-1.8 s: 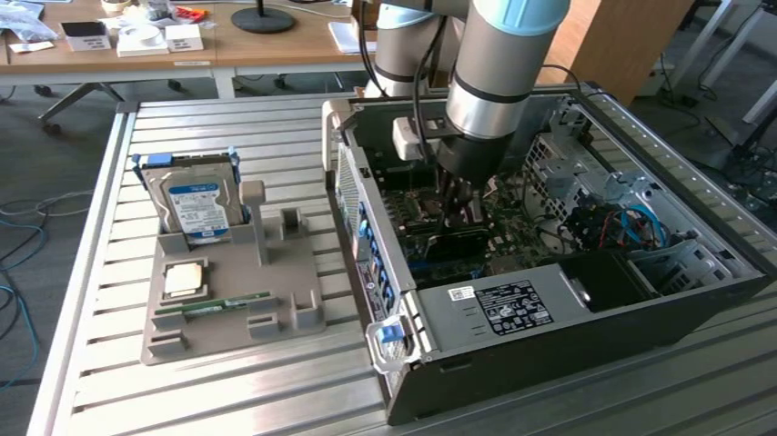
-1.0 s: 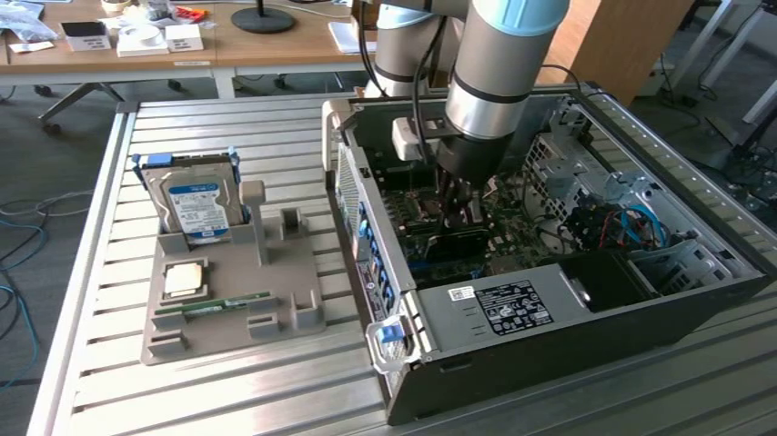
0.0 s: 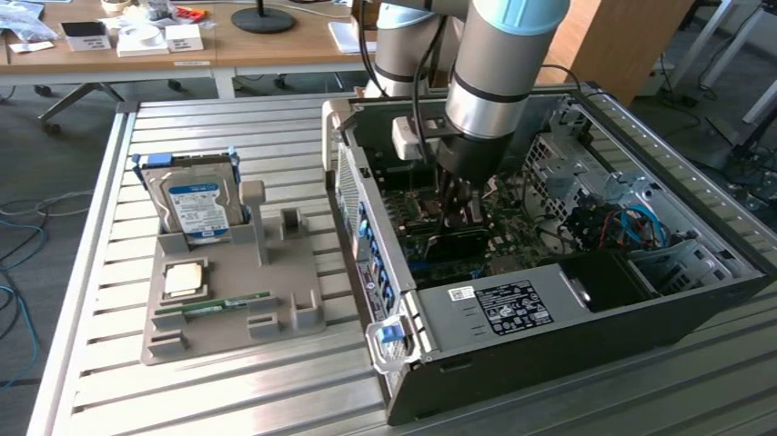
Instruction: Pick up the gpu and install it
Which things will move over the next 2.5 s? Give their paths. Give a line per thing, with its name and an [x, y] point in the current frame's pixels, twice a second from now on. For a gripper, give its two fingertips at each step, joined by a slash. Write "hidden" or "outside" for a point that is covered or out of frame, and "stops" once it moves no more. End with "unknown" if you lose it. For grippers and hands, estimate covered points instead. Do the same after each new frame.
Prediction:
gripper: [446, 228]/[446, 228] [448, 222]/[448, 222] [450, 214]/[450, 214] [453, 205]/[453, 205] [455, 197]/[455, 197] [458, 189]/[458, 189]

